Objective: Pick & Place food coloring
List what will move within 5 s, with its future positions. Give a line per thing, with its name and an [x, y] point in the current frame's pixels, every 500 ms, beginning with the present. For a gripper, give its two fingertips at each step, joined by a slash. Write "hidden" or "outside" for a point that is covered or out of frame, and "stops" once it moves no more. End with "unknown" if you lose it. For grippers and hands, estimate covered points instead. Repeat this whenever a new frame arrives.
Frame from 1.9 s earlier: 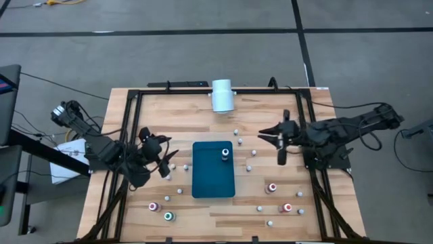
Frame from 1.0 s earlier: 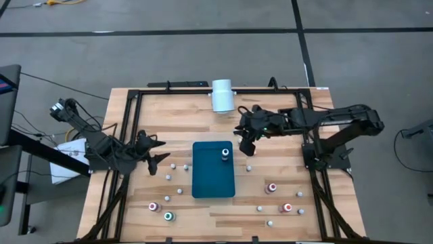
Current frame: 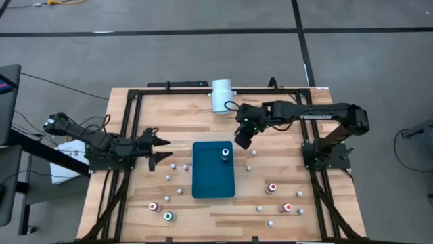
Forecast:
robot's right gripper: [240, 133]/[241, 130] [239, 140]/[243, 132] [238, 144]/[241, 136] [239, 143]/[241, 135] [238, 141]/[241, 134] [238, 144]/[241, 136] stops

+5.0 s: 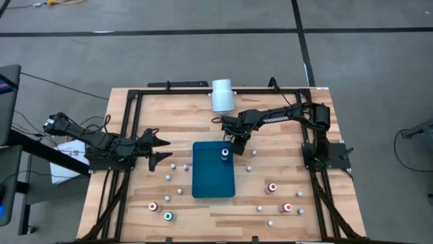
small white-capped bottle: hidden hidden hidden [242, 136] [236, 149] [235, 159] [234, 159] [227, 156] hidden hidden hidden
robot's right gripper: [240, 142]/[241, 139] [244, 142]/[245, 139] [247, 137]/[248, 134] [238, 138]/[238, 135] [229, 154]/[228, 150] [229, 167]/[227, 163] [228, 165]/[226, 161] [221, 163]/[220, 159] [214, 167]/[214, 163] [217, 169]/[218, 165] [219, 172]/[219, 168]

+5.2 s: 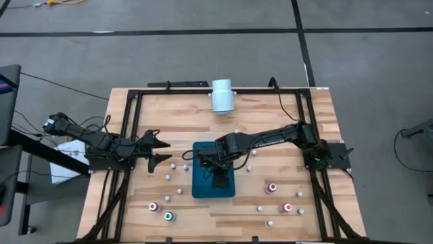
robot's right gripper: [218, 172]/[218, 169] [218, 172]/[219, 168] [220, 173]/[221, 170] [222, 177]/[222, 174] [221, 177]/[222, 174] [222, 180]/[222, 177] [221, 180]/[222, 176] [218, 178]/[219, 174] [217, 177]/[219, 173] [211, 175]/[212, 170] [218, 170]/[219, 165]

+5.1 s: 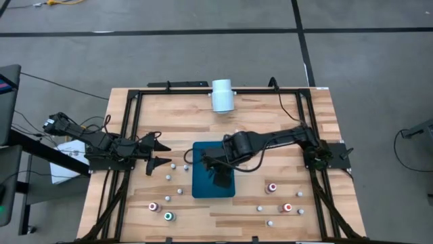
robot's right gripper: [221, 167]/[222, 162] [226, 151]/[228, 146] [227, 133]/[230, 128] [229, 120]/[232, 116] [237, 127]/[240, 123] [236, 132]/[239, 128] [242, 130]/[245, 127] [241, 128]/[243, 125] [236, 130]/[238, 127] [236, 135]/[239, 132] [233, 133]/[236, 130]

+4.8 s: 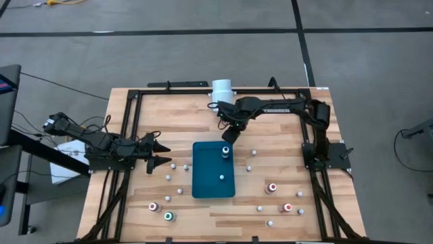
robot's right gripper: [234, 134]/[236, 130] [235, 132]/[237, 128] [235, 132]/[238, 127] [234, 132]/[238, 127] [235, 137]/[239, 131] [235, 136]/[238, 131] [235, 136]/[238, 131] [235, 135]/[236, 132] [235, 134]/[236, 132] [240, 133]/[241, 131] [237, 125]/[239, 123]

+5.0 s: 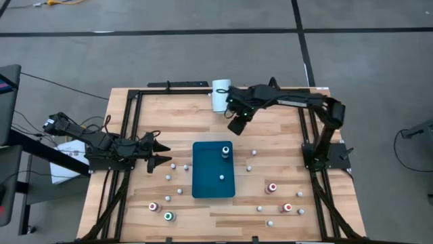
small white-capped bottle: hidden [234, 125] [229, 138] [225, 151] [214, 156] hidden hidden hidden hidden hidden hidden
robot's right gripper: [237, 125]/[239, 123] [232, 129]/[232, 126] [222, 155]/[220, 151] [221, 159]/[220, 155] [211, 162]/[211, 158] [211, 161]/[212, 157] [218, 163]/[219, 160] [217, 169]/[218, 166] [217, 170]/[217, 167] [219, 169]/[220, 165] [221, 167]/[221, 164]

